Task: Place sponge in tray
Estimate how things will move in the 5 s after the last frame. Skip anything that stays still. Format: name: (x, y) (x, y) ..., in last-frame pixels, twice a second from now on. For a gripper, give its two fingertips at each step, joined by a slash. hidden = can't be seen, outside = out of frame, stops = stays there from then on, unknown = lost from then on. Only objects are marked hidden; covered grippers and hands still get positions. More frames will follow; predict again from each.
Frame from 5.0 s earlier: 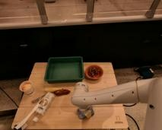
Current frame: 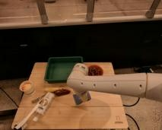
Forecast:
blue sponge: (82, 98) (81, 95) (80, 93) (79, 90) (78, 87) (77, 85) (76, 82) (75, 79) (74, 77) (73, 74) (72, 71)
robot gripper: (86, 100)/(82, 97) (84, 97)/(80, 94) (83, 95)/(79, 92) (82, 92)/(78, 89) (81, 89)/(77, 86) (80, 87)/(76, 84) (79, 84)/(75, 81) (78, 81)/(74, 79) (77, 79)/(73, 76) (76, 76)/(72, 73) (75, 73)/(71, 71)

